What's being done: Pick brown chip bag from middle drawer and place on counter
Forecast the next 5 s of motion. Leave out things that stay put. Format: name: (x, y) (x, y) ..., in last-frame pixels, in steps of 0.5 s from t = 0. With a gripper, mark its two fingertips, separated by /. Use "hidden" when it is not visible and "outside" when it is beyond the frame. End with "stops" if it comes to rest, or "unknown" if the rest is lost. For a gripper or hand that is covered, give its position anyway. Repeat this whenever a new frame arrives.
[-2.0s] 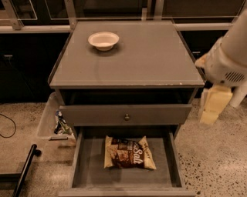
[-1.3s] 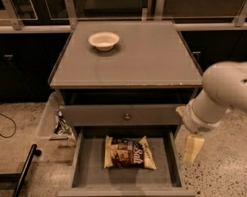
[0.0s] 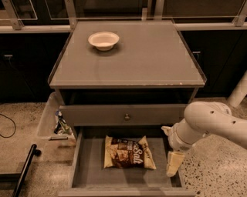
robot gripper: (162, 128)/(169, 176) (156, 137)/(160, 183) (153, 141)/(154, 185) (150, 141)/(149, 184) (145, 137)/(143, 179) (141, 135)/(139, 176) (138, 134)/(136, 173) (135, 133)/(133, 171) (134, 138)/(131, 167) (132, 143)/(129, 161) (131, 145)/(129, 157)

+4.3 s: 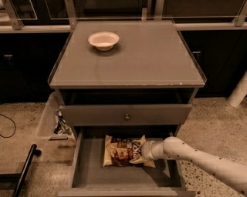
brown chip bag: (128, 152) (127, 151) (127, 151) (129, 149) (136, 146) (142, 143) (145, 142) (143, 132) (140, 122) (149, 89) (157, 71)
robot gripper: (132, 142)/(130, 162) (131, 144)/(129, 159) (131, 146)/(129, 157) (133, 144)/(132, 156) (141, 140)/(140, 152) (148, 136)/(148, 149) (151, 135)/(150, 148) (148, 124)/(148, 139) (146, 114)/(147, 130) (156, 79)/(156, 97) (167, 60)/(165, 78)

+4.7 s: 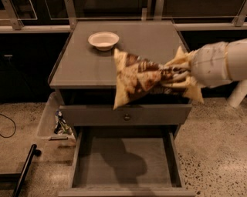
brown chip bag: (154, 78) (159, 68) (156, 58) (148, 47) (144, 40) (146, 38) (150, 40) (150, 44) (146, 50) stops
robot gripper: (164, 67)/(161, 84) (169, 56)/(167, 75) (167, 47)/(164, 66) (160, 37)/(156, 55) (156, 30)/(152, 47) (158, 28)/(152, 43) (162, 30)/(155, 43) (162, 34)/(154, 47) (158, 40)/(150, 53) (158, 40)/(150, 53) (157, 39)/(149, 56)

